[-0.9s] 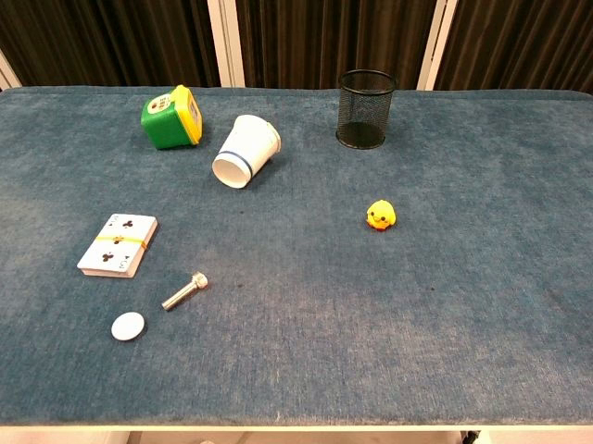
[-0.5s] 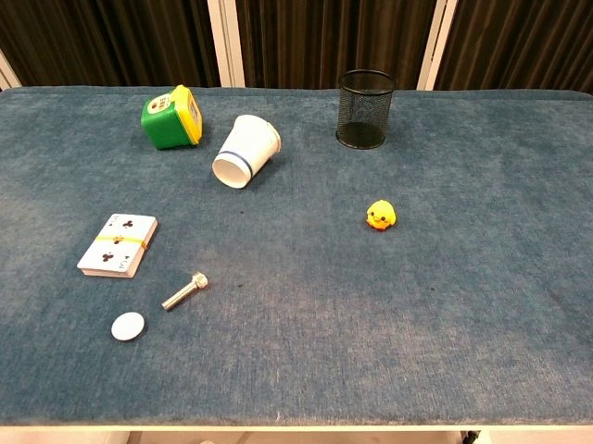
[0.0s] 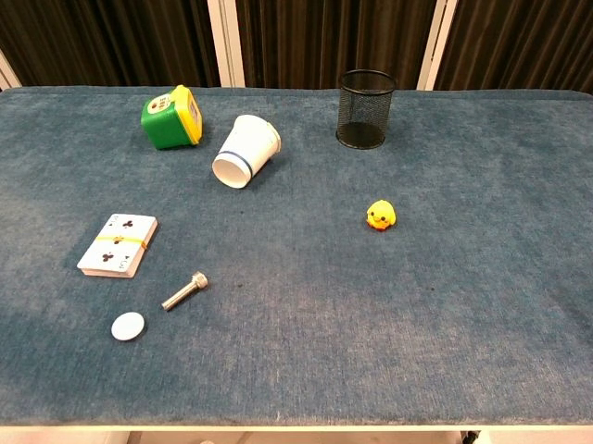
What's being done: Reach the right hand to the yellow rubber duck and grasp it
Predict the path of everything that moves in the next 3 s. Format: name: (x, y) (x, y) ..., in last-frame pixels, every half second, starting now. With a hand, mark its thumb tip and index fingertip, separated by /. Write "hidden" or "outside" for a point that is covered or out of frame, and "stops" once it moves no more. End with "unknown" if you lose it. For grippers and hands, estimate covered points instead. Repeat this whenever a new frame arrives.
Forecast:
right robot hand: outside (551, 230)/(518, 170) (498, 229)/(472, 179) (435, 227)/(418, 189) (400, 225)/(390, 196) (386, 229)/(379, 202) (378, 224)/(373, 198)

